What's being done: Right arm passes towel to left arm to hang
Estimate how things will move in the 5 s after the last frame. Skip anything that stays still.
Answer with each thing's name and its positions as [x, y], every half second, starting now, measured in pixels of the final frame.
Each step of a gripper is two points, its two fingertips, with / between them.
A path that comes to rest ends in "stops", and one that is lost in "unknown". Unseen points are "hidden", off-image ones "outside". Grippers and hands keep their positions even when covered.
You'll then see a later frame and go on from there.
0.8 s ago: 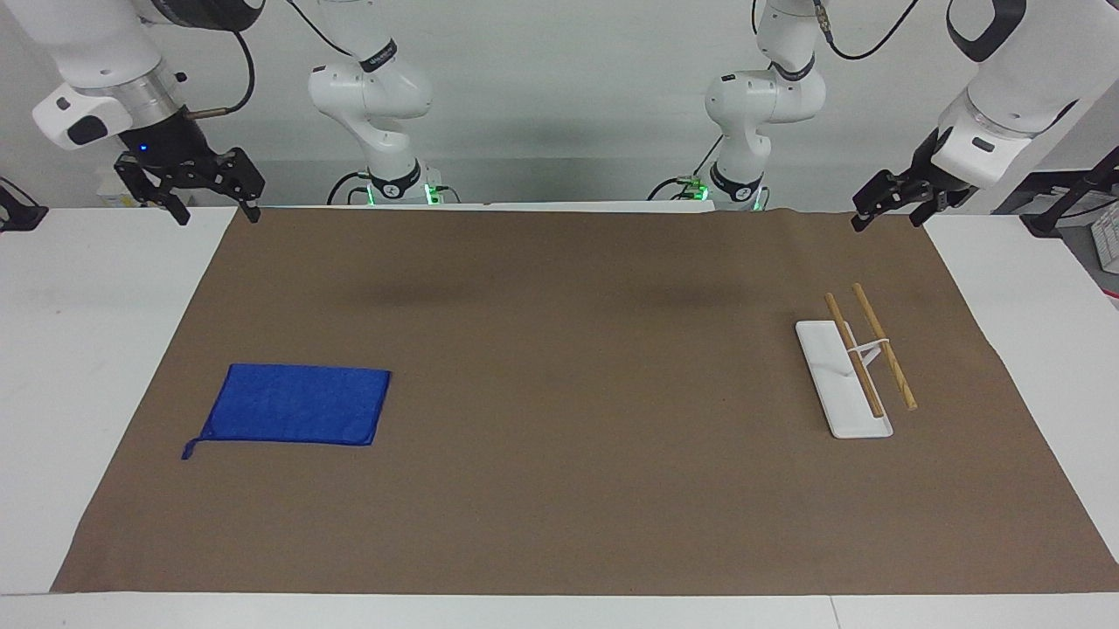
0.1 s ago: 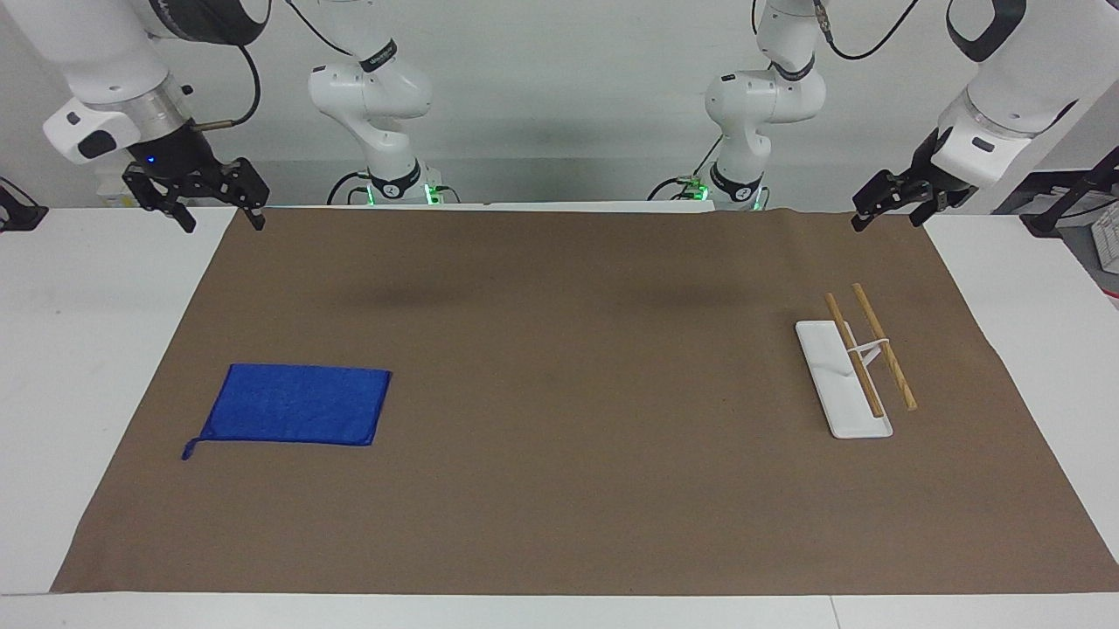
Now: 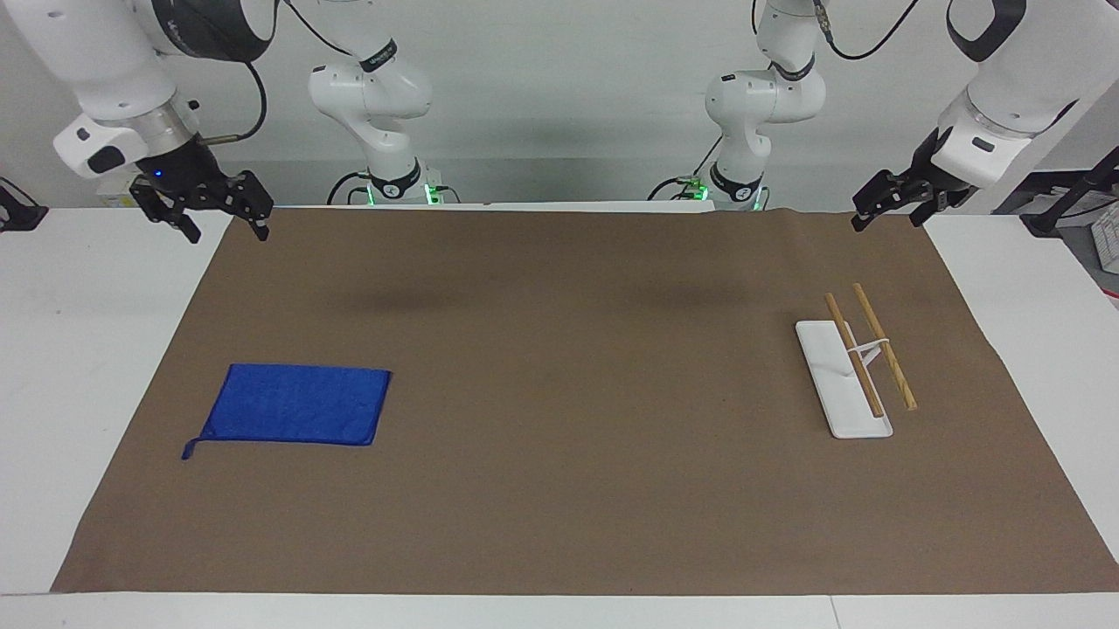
blue towel: [296, 404] [296, 404] [296, 404] [295, 404] [297, 403] [331, 392] [434, 359] [555, 322] [643, 302] [649, 296] [652, 292]
robot's left gripper: [860, 226]/[914, 221] [860, 226]/[914, 221] [860, 226]/[914, 221] [860, 226]/[914, 221] [860, 226]/[914, 221] [860, 226]/[914, 221] [860, 226]/[915, 221] [860, 226]/[914, 221] [866, 231]/[915, 219] [817, 287]/[824, 250] [741, 317]/[728, 272]
robot's right gripper: [203, 248]/[265, 245] [233, 343]/[289, 337] [239, 387]/[291, 380] [247, 399]/[295, 391] [271, 398]/[280, 397] [295, 378]/[298, 377] [416, 328]/[418, 329] [543, 294]/[545, 295] [623, 271]/[625, 273] [632, 267]/[633, 269] [634, 265]/[635, 267]

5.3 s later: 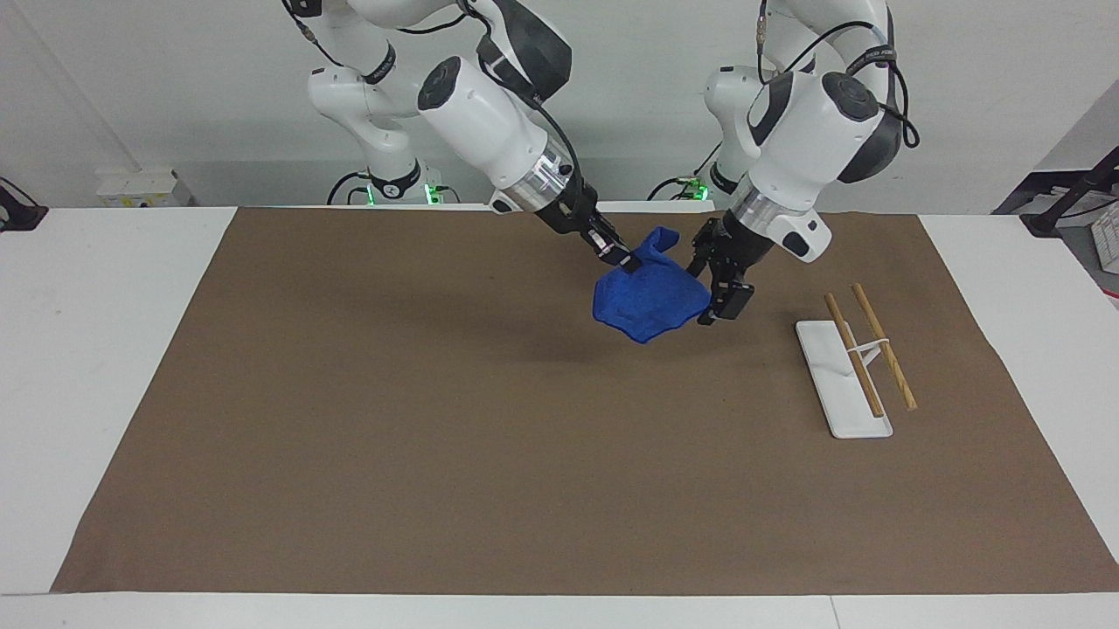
blue towel: [650, 294] [649, 294] [652, 295] [652, 301] [684, 323] [763, 351] [834, 360] [884, 364] [906, 371] [901, 372] [883, 375]
robot's left gripper: [706, 323]/[692, 280] [688, 327]/[680, 306] [673, 315]/[673, 314] [674, 316]/[674, 315] [697, 324]/[697, 323] [778, 345]/[778, 344] [854, 355]/[854, 354] [908, 361]/[908, 361] [966, 363]/[966, 363] [951, 355]/[951, 354] [935, 340]/[933, 335]
robot's right gripper: [634, 265]/[635, 267] [634, 265]/[635, 267] [634, 265]/[635, 267] [630, 262]/[637, 272] [562, 290]/[601, 298] [377, 332]/[431, 330] [268, 283]/[325, 281] [215, 266]/[276, 266] stops

